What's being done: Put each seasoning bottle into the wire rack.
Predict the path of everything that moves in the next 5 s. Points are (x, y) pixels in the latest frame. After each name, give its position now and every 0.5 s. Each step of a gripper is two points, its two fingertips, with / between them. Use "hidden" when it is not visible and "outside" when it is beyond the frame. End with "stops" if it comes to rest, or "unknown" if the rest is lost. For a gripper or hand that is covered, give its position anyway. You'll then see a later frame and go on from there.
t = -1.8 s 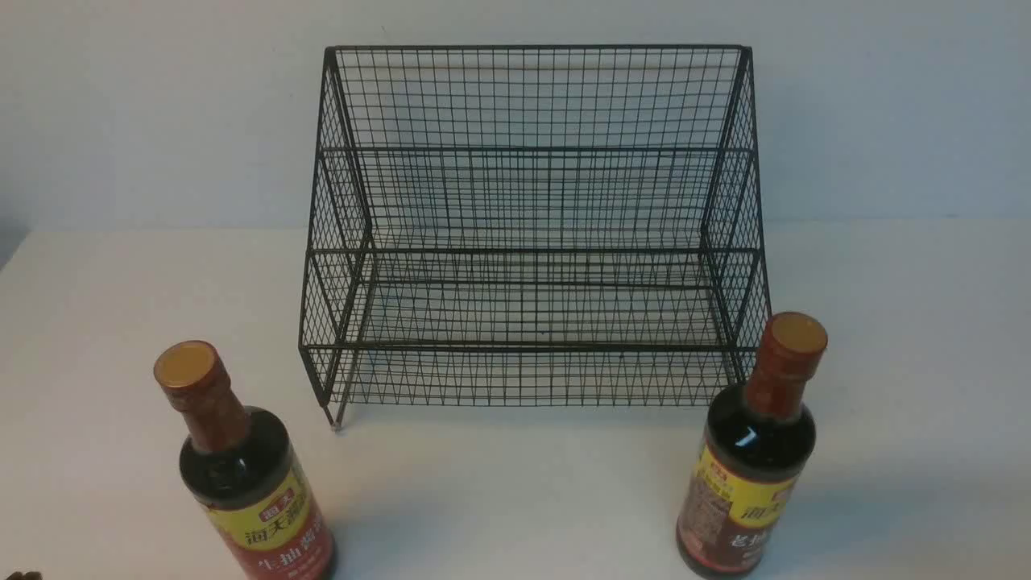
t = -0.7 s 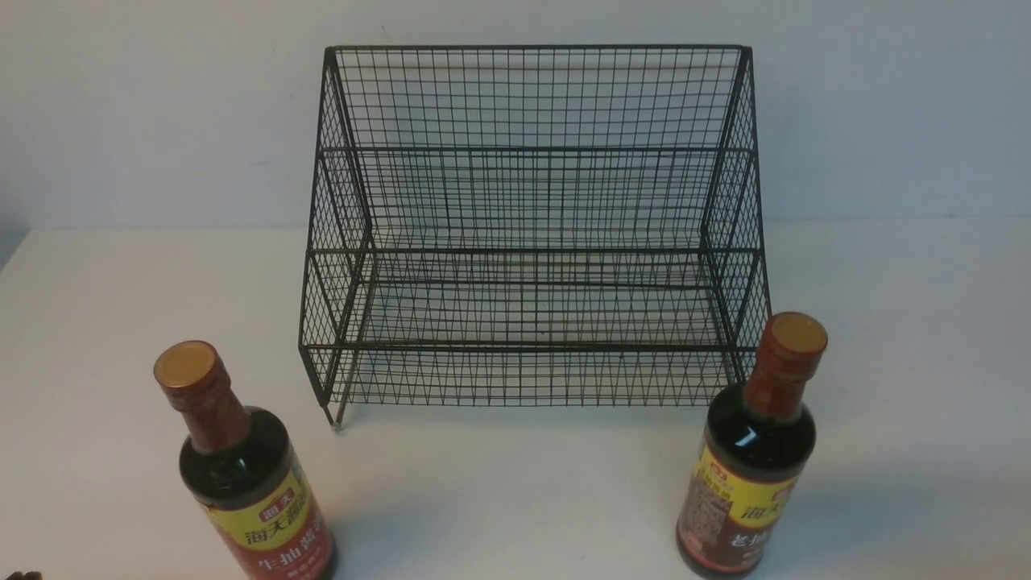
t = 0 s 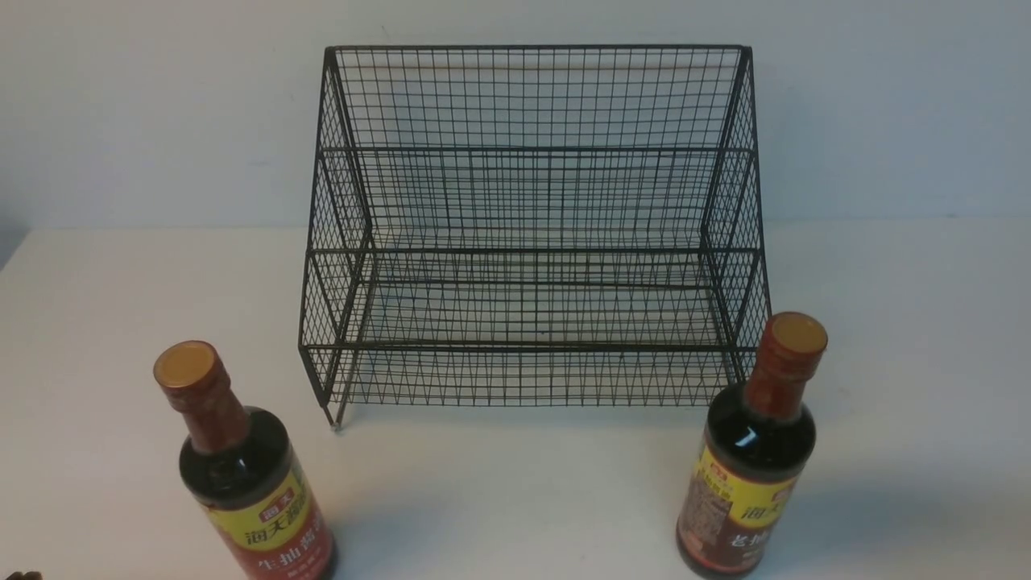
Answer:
soy sauce bottle with brown label: (751, 456) (751, 456) (751, 456) (751, 456) (751, 456) (774, 431) (786, 353) (759, 165) (727, 84) (720, 123) (722, 182)
robot's right gripper: outside outside (987, 333)/(1010, 325) (828, 330)/(887, 293) (735, 365)/(800, 330) (761, 366)/(792, 348) (806, 228)/(839, 206) outside outside outside (723, 59)/(762, 52)

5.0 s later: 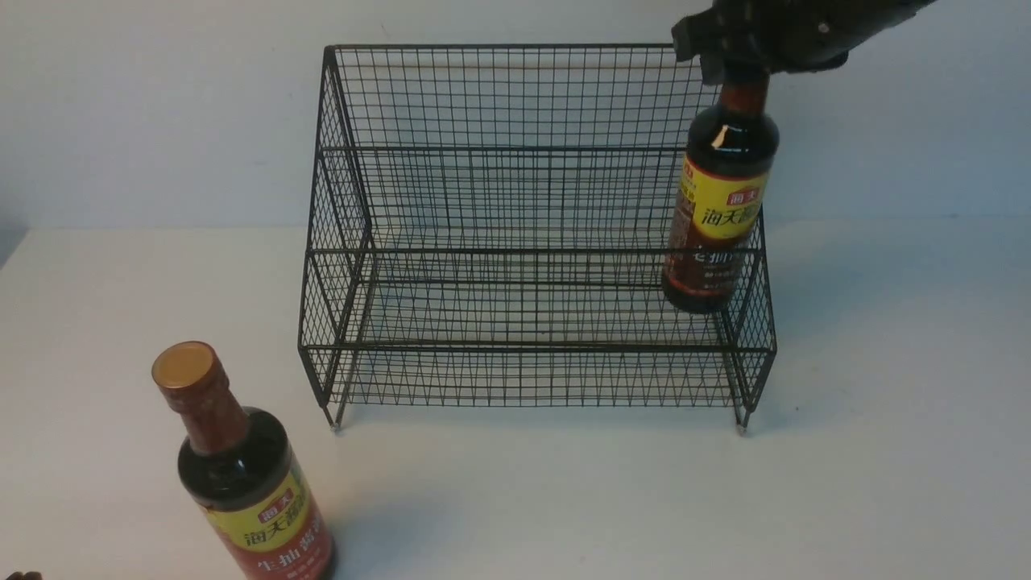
soy sauce bottle with brown label: (722, 182) (715, 205) (694, 211) (685, 211) stops
robot's right gripper: (723, 59)/(762, 52) (724, 104)/(762, 101) (735, 56)/(818, 51) outside outside outside (1017, 467)/(1017, 467) outside outside outside outside

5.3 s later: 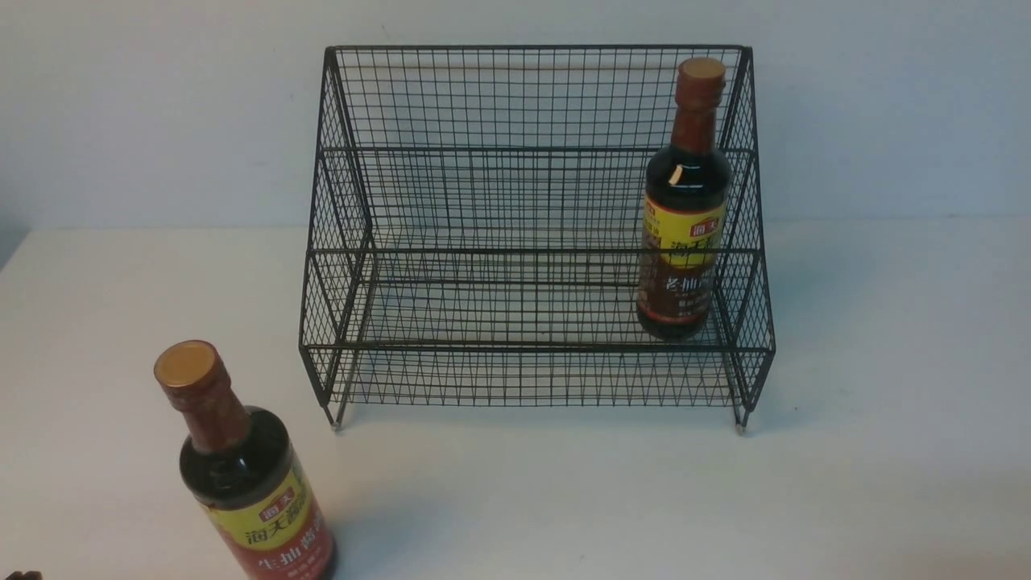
soy sauce bottle with red label: (248, 480) (248, 480) (248, 480) (248, 480) (248, 480) (249, 330) (250, 180) (305, 87) (341, 100) (349, 163) (358, 199)
robot's left gripper: (20, 577)/(20, 577) outside outside (67, 362)/(163, 377) (148, 331)/(236, 360) (188, 330)/(223, 343) outside outside outside outside (313, 44)/(336, 55)

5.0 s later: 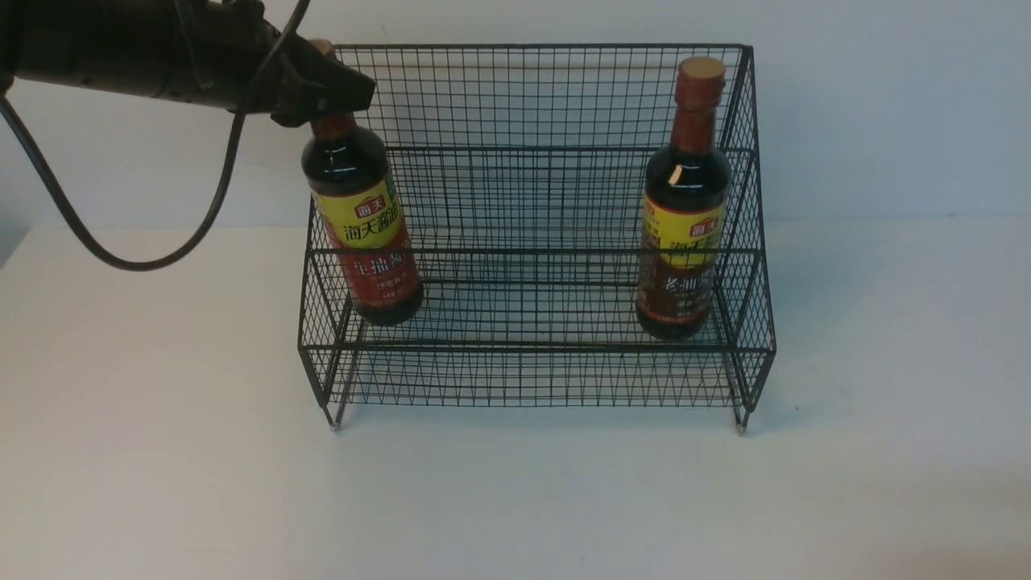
soy sauce bottle with red label: (358, 198) (365, 206) (375, 211) stops
robot's left gripper: (313, 44)/(336, 55) (311, 38)/(339, 49) outside outside outside outside outside outside (40, 578)/(40, 578) (31, 577)/(31, 577) (31, 577)/(31, 577)

